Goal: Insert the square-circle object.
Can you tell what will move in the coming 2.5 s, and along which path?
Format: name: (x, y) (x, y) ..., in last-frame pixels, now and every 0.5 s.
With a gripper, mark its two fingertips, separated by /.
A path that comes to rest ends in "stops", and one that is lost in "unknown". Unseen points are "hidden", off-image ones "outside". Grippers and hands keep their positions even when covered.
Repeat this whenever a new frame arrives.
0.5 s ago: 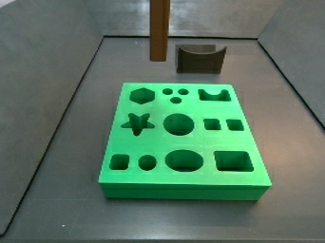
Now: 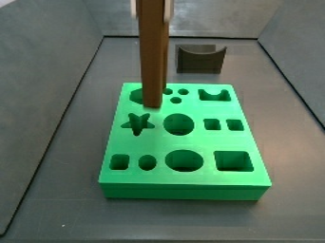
brown square-circle peg: (154, 41) (151, 60) (148, 78) (146, 89) (131, 101) (124, 109)
robot gripper: (135, 17)/(168, 21) (132, 42)/(160, 49) (128, 66)/(149, 75) (128, 76)/(138, 86) (116, 89)/(113, 101) (109, 97)/(104, 109)

